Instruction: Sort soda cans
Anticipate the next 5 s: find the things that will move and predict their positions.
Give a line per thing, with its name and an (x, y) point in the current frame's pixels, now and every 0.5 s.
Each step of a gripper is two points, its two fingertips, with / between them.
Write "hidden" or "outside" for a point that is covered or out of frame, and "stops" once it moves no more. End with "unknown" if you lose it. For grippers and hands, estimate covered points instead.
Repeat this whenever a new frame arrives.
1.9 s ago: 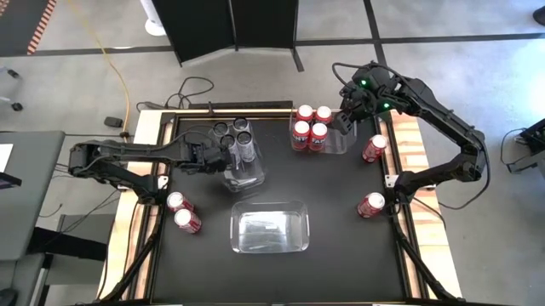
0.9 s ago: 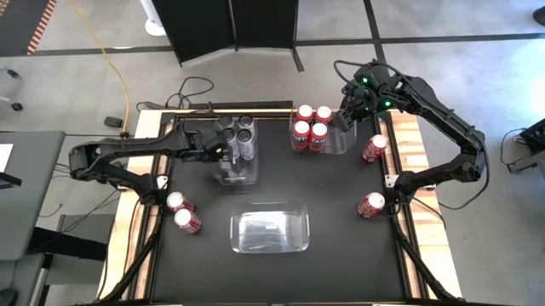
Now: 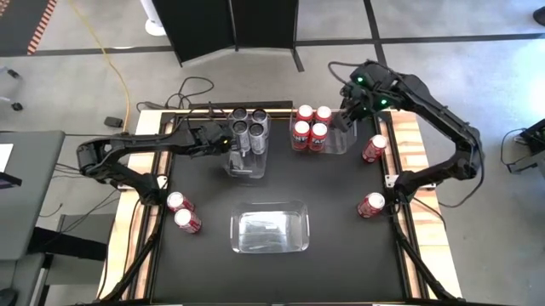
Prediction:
clear plastic bin: (322, 133) (322, 133) (322, 133) (322, 135) (322, 136) (319, 145) (311, 154) (304, 155) stops
orange Fanta can: (304, 121) (304, 121) (304, 121) (305, 121) (306, 122) (314, 130) (313, 136) stops
orange Fanta can: (322, 122) (322, 122) (322, 122) (322, 123) (323, 124) (328, 140) (319, 150) (315, 152) stops
orange Fanta can: (318, 137) (318, 137) (318, 137) (317, 138) (317, 139) (310, 150) (297, 154) (293, 151) stops
robot's left gripper: (228, 146)/(228, 146) (227, 142)/(230, 142) (219, 142)/(224, 142) (220, 144)/(225, 144) (222, 146)/(227, 147) (224, 149)/(228, 150) (224, 148)/(228, 149) (225, 152)/(230, 153) (225, 152)/(229, 154) (222, 153)/(223, 154) (221, 164)/(221, 164)
robot's right gripper: (328, 126)/(341, 117) (337, 155)/(343, 144) (345, 152)/(348, 138) (348, 151)/(352, 139) (345, 156)/(346, 151) (323, 177)/(325, 175) (294, 180)/(296, 177) (283, 168)/(285, 165) (282, 161)/(287, 156) (309, 147)/(314, 144) (327, 163)/(328, 163)

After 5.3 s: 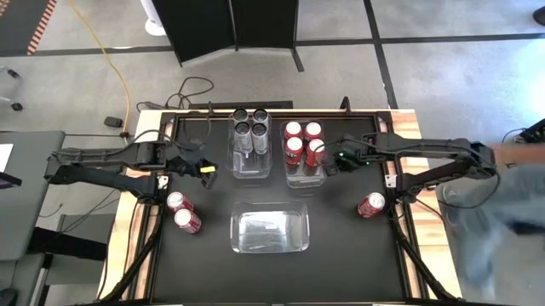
clear plastic bin: (250, 149) (250, 149) (250, 149) (250, 149) (249, 149) (245, 149) (244, 149) (244, 149) (244, 147) (244, 139) (244, 139)
clear plastic bin: (304, 156) (304, 156) (301, 153) (298, 150) (294, 147) (289, 143) stops
silver can: (260, 139) (260, 139) (260, 139) (260, 139) (258, 139) (255, 139) (254, 139) (254, 139) (254, 137) (253, 130) (253, 130)
orange Fanta can: (313, 137) (313, 137) (310, 135) (307, 133) (303, 130) (298, 126) stops
orange Fanta can: (315, 153) (315, 153) (311, 151) (307, 148) (303, 145) (298, 141) stops
orange Fanta can: (292, 137) (292, 137) (290, 134) (287, 131) (284, 127) (279, 123) stops
orange Fanta can: (293, 151) (293, 151) (290, 148) (286, 145) (283, 141) (278, 138) stops
robot's left gripper: (219, 167)/(219, 167) (219, 171)/(219, 171) (224, 167)/(224, 167) (229, 172)/(229, 172) (231, 170)/(231, 170) (234, 170)/(234, 170) (237, 178)/(237, 178) (236, 183)/(236, 183) (246, 175)/(246, 175) (248, 164)/(248, 164) (254, 153)/(254, 153)
robot's right gripper: (335, 168)/(336, 168) (328, 182)/(329, 182) (321, 172)/(321, 172) (315, 161)/(315, 161) (310, 145)/(311, 145) (305, 141)/(305, 141) (309, 135)/(309, 135) (311, 140)/(311, 140) (311, 144)/(311, 144) (314, 144)/(315, 144) (306, 138)/(306, 138)

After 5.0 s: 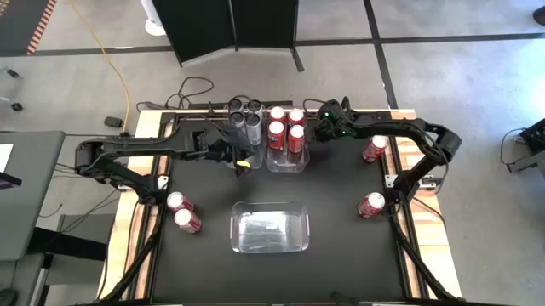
robot's left gripper: (254, 153)/(254, 153) (250, 142)/(250, 142) (230, 148)/(230, 148) (225, 175)/(225, 175) (233, 179)/(234, 181) (257, 178)/(261, 183) (263, 179)/(267, 184) (262, 181)/(265, 187) (265, 174)/(269, 181) (268, 173)/(271, 180) (273, 167)/(277, 178)
robot's right gripper: (306, 138)/(306, 138) (303, 131)/(303, 131) (309, 125)/(309, 125) (316, 156)/(316, 156) (340, 192)/(344, 190) (367, 188)/(379, 179) (358, 181)/(370, 170) (368, 190)/(379, 179) (370, 196)/(382, 185) (373, 200)/(388, 194) (372, 200)/(388, 196)

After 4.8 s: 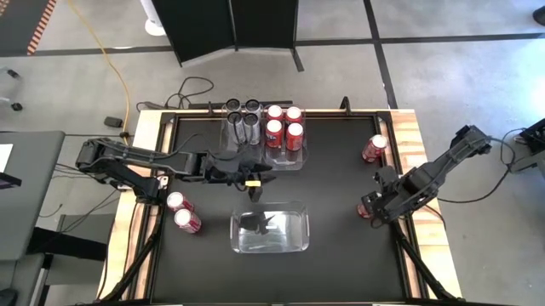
red soda can: (371, 205) (371, 205) (371, 205) (372, 205) (366, 202) (332, 190) (299, 184) (289, 190) stops
robot's left gripper: (273, 169)/(277, 176) (272, 167)/(278, 179) (273, 168)/(278, 181) (274, 169)/(278, 186) (273, 169)/(278, 186) (273, 167)/(278, 185) (274, 169)/(279, 186) (274, 170)/(279, 187) (283, 175)/(285, 193) (289, 175)/(292, 193) (292, 175)/(295, 191)
robot's right gripper: (373, 201)/(388, 195) (368, 201)/(384, 197) (369, 194)/(385, 191) (363, 200)/(382, 195) (361, 202)/(377, 199) (327, 185)/(340, 177) (294, 188)/(302, 174) (283, 192)/(292, 173) (311, 177)/(323, 159) (322, 183)/(336, 168) (321, 183)/(336, 169)

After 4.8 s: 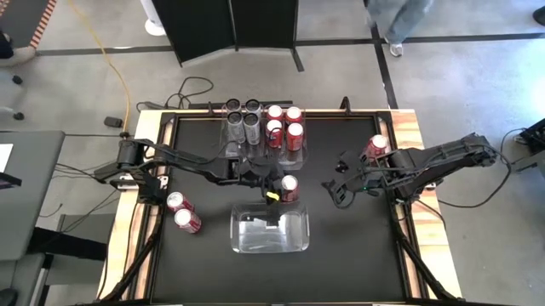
red soda can: (289, 189) (291, 187) (285, 181) (279, 174) (273, 188) (267, 203) (261, 217) (254, 215) (248, 214) stops
robot's left gripper: (290, 174)/(293, 191) (293, 176)/(296, 192) (292, 175)/(296, 189) (281, 161)/(286, 176) (265, 160)/(273, 176) (258, 189)/(268, 205) (260, 205)/(271, 219) (250, 204)/(262, 216) (244, 202)/(260, 214) (243, 200)/(259, 214) (241, 183)/(256, 198)
robot's right gripper: (321, 184)/(335, 169) (321, 184)/(335, 170) (321, 185)/(335, 171) (322, 184)/(335, 170) (323, 181)/(336, 166) (322, 178)/(335, 163) (322, 179)/(335, 163) (322, 181)/(334, 164) (322, 179)/(334, 163) (329, 166)/(346, 156) (357, 142)/(379, 139)

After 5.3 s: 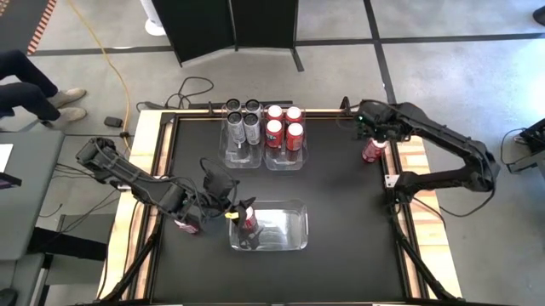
red soda can: (375, 149) (375, 149) (373, 146) (373, 146) (360, 156) (327, 174) (296, 186) (283, 188) stops
robot's left gripper: (242, 182)/(256, 198) (242, 182)/(255, 201) (242, 180)/(255, 200) (242, 180)/(255, 200) (242, 180)/(255, 200) (245, 178)/(258, 197) (246, 173)/(258, 192) (246, 175)/(258, 194) (247, 176)/(257, 196) (269, 176)/(274, 197) (283, 175)/(287, 195)
robot's right gripper: (364, 135)/(385, 136) (366, 143)/(386, 148) (364, 139)/(383, 145) (366, 140)/(382, 144) (354, 151)/(370, 151) (327, 170)/(341, 168) (293, 180)/(306, 171) (278, 189)/(288, 176) (275, 187)/(289, 170) (297, 177)/(311, 160) (326, 173)/(343, 161)

